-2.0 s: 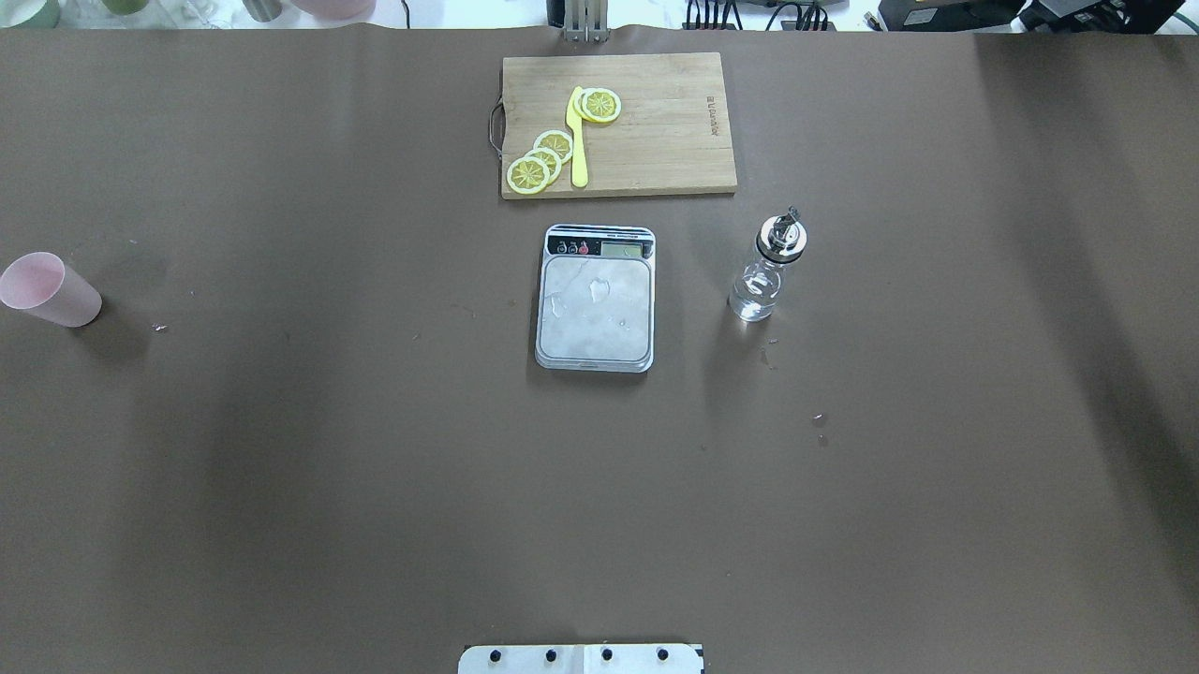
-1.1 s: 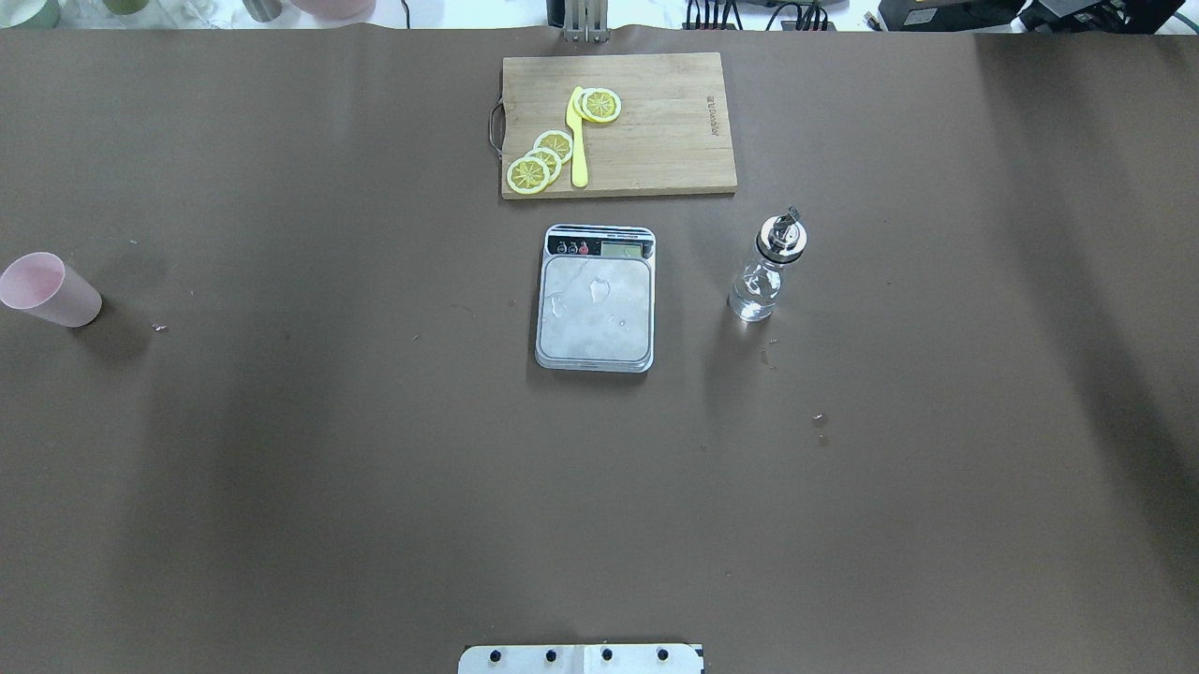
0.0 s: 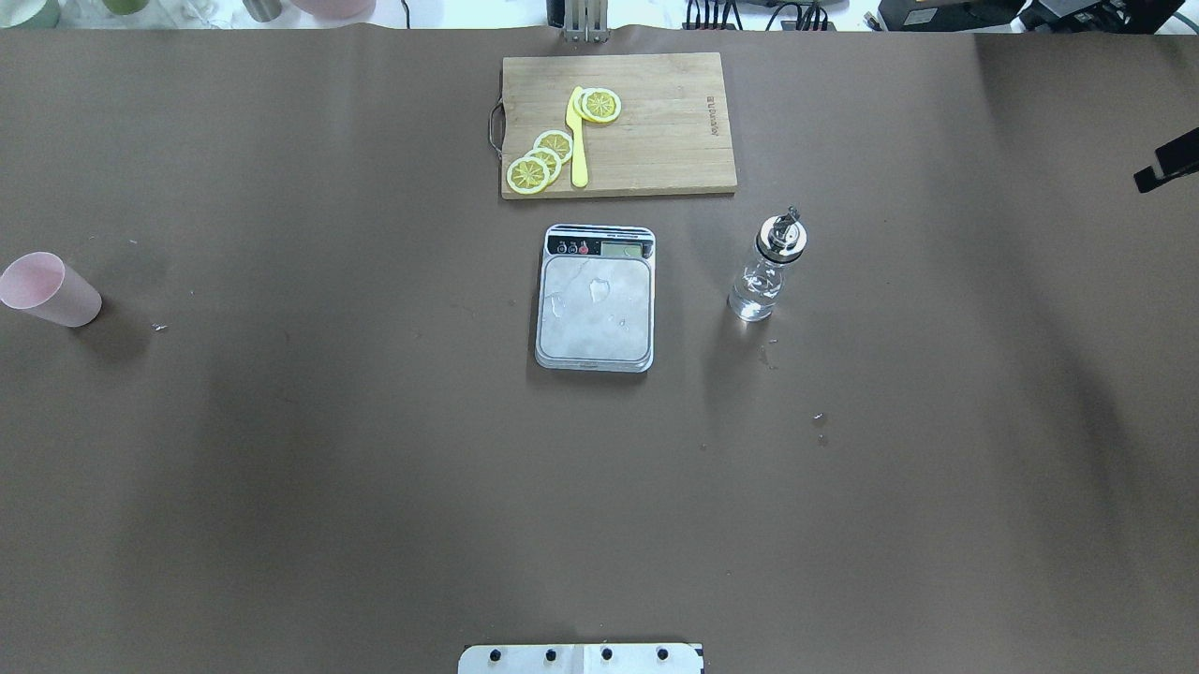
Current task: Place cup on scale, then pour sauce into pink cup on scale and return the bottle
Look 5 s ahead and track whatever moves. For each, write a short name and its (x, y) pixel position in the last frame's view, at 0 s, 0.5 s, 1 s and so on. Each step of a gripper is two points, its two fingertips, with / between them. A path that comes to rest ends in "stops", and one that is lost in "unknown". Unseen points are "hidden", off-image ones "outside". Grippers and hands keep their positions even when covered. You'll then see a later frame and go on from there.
robot's left gripper: outside outside/(9, 198) outside/(16, 201) outside/(14, 209) outside/(10, 221) outside/(32, 242) outside/(33, 260) outside/(27, 275) outside/(37, 287) (6, 277)/(37, 288) (26, 283)/(29, 283)
robot's right gripper: (1105, 202)/(1173, 191) (1031, 241)/(1096, 226) (984, 258)/(1047, 239) (942, 288)/(1003, 265) (918, 315)/(975, 289) (904, 322)/(961, 295) (897, 321)/(954, 294) (896, 321)/(953, 294) (891, 320)/(948, 293) stops

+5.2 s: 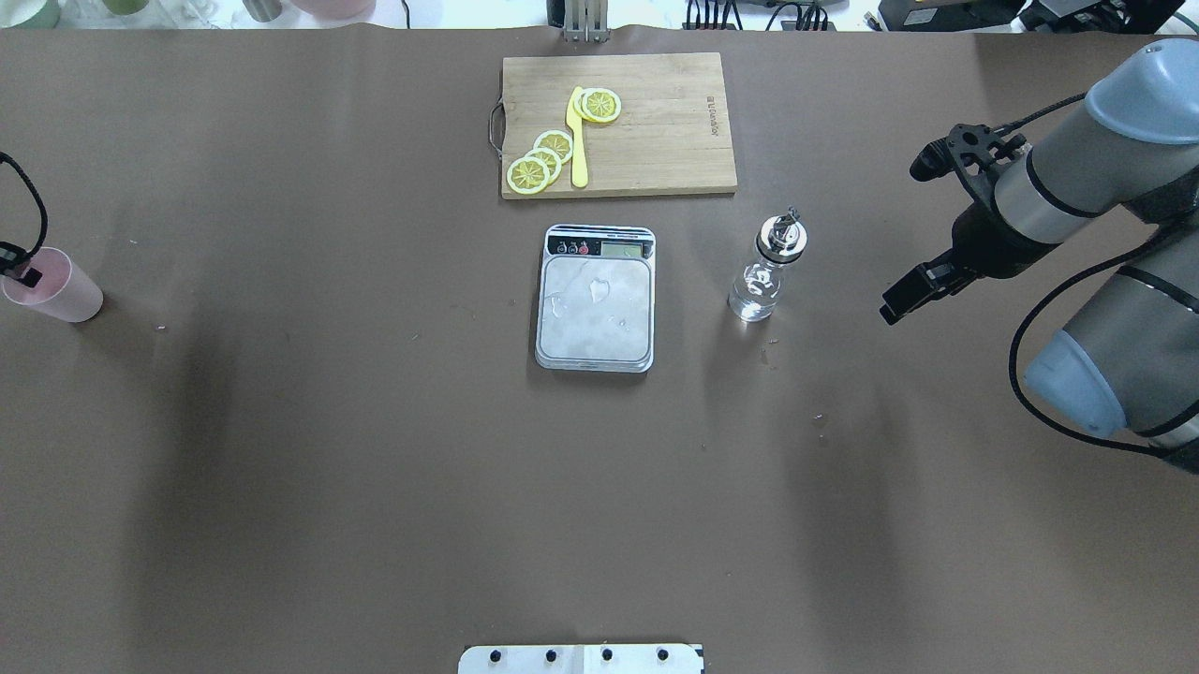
pink plastic cup: (51, 285) (128, 254) (244, 242) (321, 257) (356, 257) (426, 262) (467, 270) (498, 280) (527, 290) (553, 303) (576, 318)
robot's left gripper: (31, 280)/(33, 281) (93, 253)/(96, 254) (218, 244)/(221, 244) (301, 261)/(304, 261) (325, 264)/(328, 263) (395, 268)/(398, 268) (447, 278)/(450, 278) (484, 292)/(488, 292) (509, 302)/(513, 301) (525, 320)/(528, 320) (546, 324)/(549, 323)
robot's right gripper: (886, 318)/(942, 291) (867, 317)/(923, 287) (823, 319)/(880, 288) (807, 316)/(864, 283) (789, 315)/(849, 287) (782, 311)/(842, 282) (778, 303)/(837, 273) (763, 291)/(821, 260) (753, 294)/(809, 262) (745, 289)/(802, 256) (734, 273)/(792, 241)

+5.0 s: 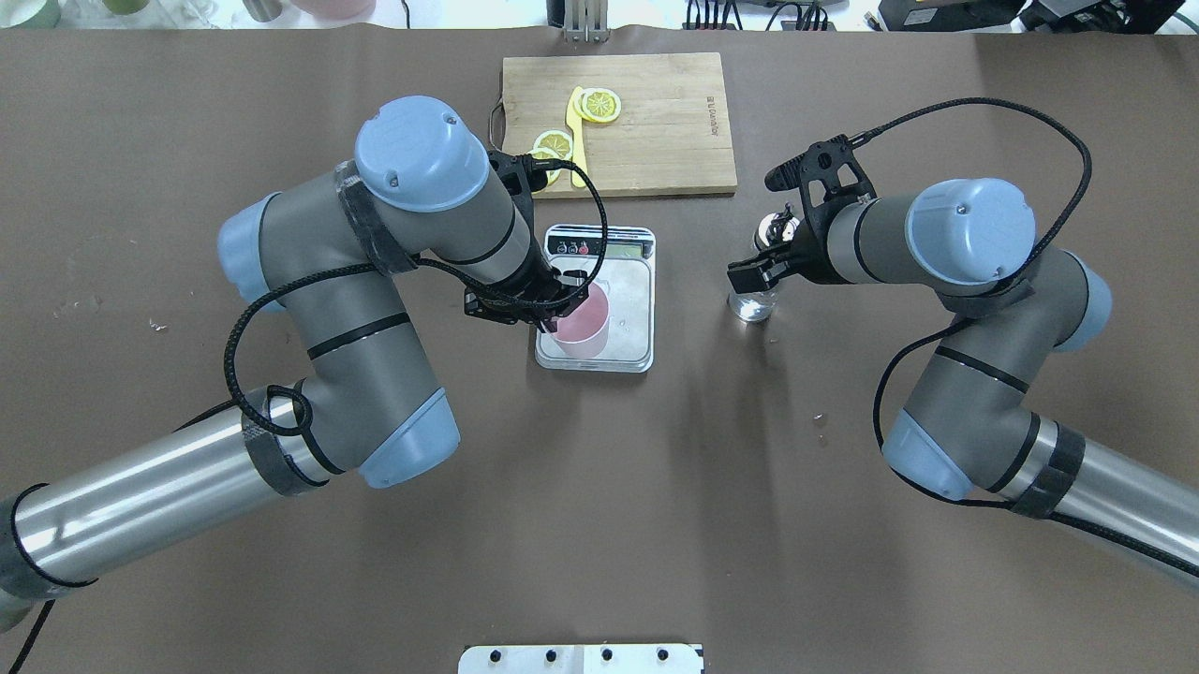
pink plastic cup: (577, 318) (579, 318) (577, 318) (577, 318) (580, 308) (584, 297) (588, 290) (591, 286) stops
clear glass bottle with metal spout: (766, 268) (764, 263) (762, 260) (762, 260) (760, 261) (758, 262) (754, 257) (756, 249) (760, 239) (768, 232) (771, 231)
robot's left gripper: (546, 323)/(550, 323) (550, 321)/(553, 320) (549, 321)/(552, 320) (547, 321)/(551, 321) (547, 318)/(550, 318) (550, 302)/(554, 301) (558, 291)/(561, 291) (562, 288)/(565, 288) (555, 288)/(578, 286) (541, 281)/(606, 275) (522, 255)/(596, 246)
robot's right gripper: (734, 273)/(791, 241) (733, 260)/(790, 229) (735, 262)/(792, 231) (734, 269)/(787, 238) (734, 265)/(772, 243) (733, 266)/(771, 243) (727, 265)/(766, 243) (729, 252)/(770, 231) (731, 242)/(774, 221) (740, 238)/(783, 218) (741, 238)/(786, 216)

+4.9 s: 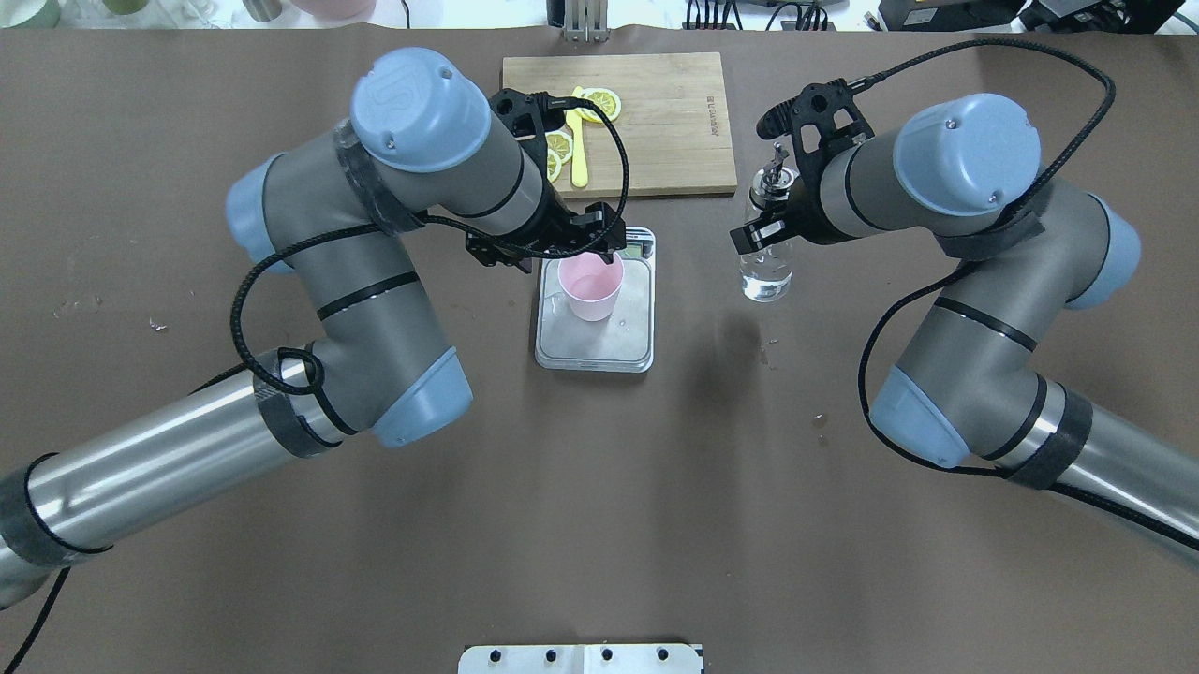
clear glass bottle with metal spout: (770, 232) (773, 229) (766, 237) (761, 249) (751, 250) (738, 247) hidden hidden hidden (725, 257) (718, 249)
robot's left gripper: (534, 265)/(607, 257) (456, 214)/(530, 199) (338, 166)/(410, 155) (211, 139)/(284, 137) (93, 99)/(169, 95) outside/(42, 71) outside outside outside stops
robot's right gripper: (742, 238)/(786, 217) (744, 237)/(790, 211) (740, 254)/(784, 223) (736, 266)/(778, 230) (738, 272)/(779, 231) (742, 284)/(781, 241) (738, 300)/(773, 254) (723, 296)/(754, 245) (700, 288)/(725, 235) (707, 280)/(729, 227) (705, 273)/(725, 220)

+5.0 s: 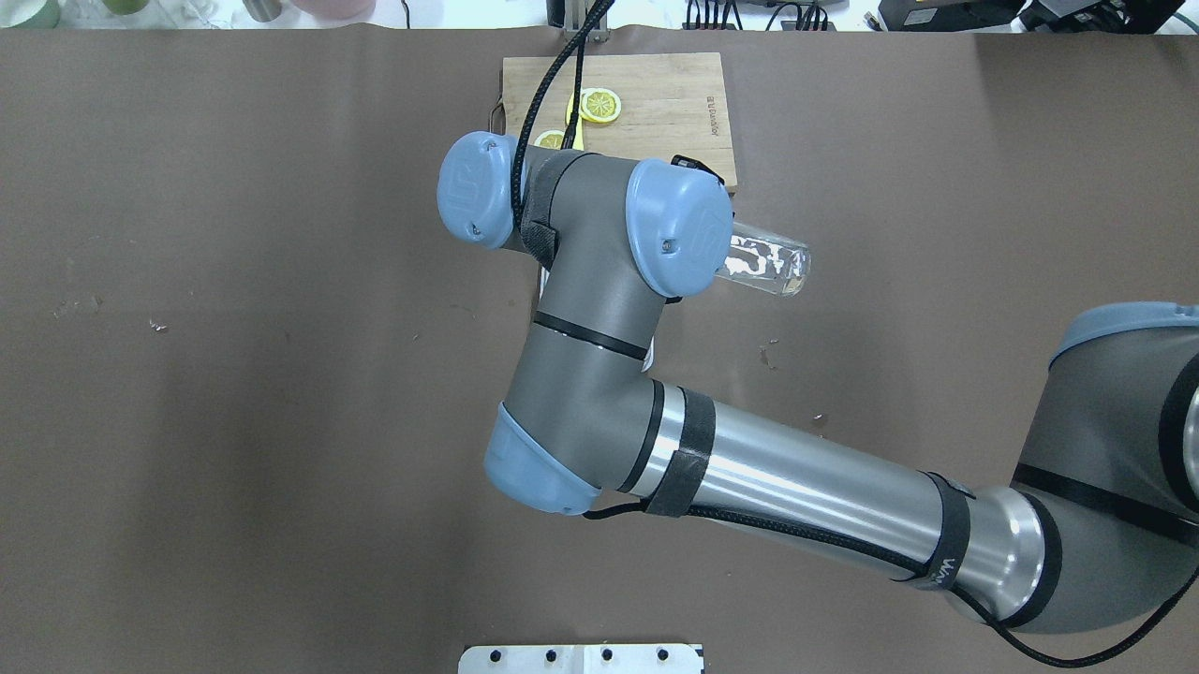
clear glass bottle with metal spout: (717, 249) (713, 244) (722, 233) (726, 218) (723, 207) (726, 218) (728, 220) (732, 213) stops
robot's right gripper: (705, 273)/(725, 220) (700, 271)/(718, 218) (713, 262)/(729, 208) (717, 240)/(730, 185) (715, 232)/(723, 177) (721, 240)/(726, 187) (725, 244)/(727, 191) (731, 235)/(730, 182) stops

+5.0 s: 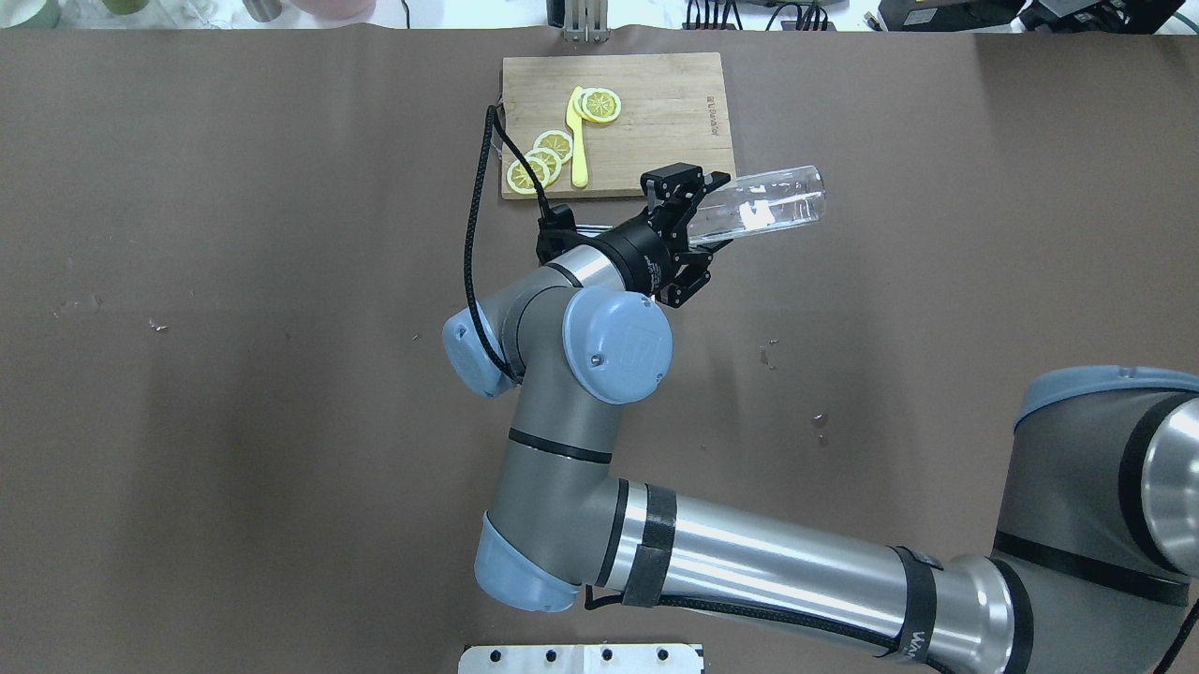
clear glass bottle with metal spout: (731, 208) (732, 206) (722, 214) (734, 162) (760, 88) (797, 68) (885, 104) (933, 132) (967, 141) (1012, 155) (1040, 157)
robot's right gripper: (727, 232)/(724, 181) (725, 231)/(724, 179) (715, 243)/(727, 194) (709, 198)/(732, 149) (737, 131)/(774, 90) (799, 106)/(842, 73) (862, 123)/(905, 97) (908, 142)/(950, 121) (953, 151)/(994, 134) (988, 164)/(1027, 147) (1018, 158)/(1057, 140)

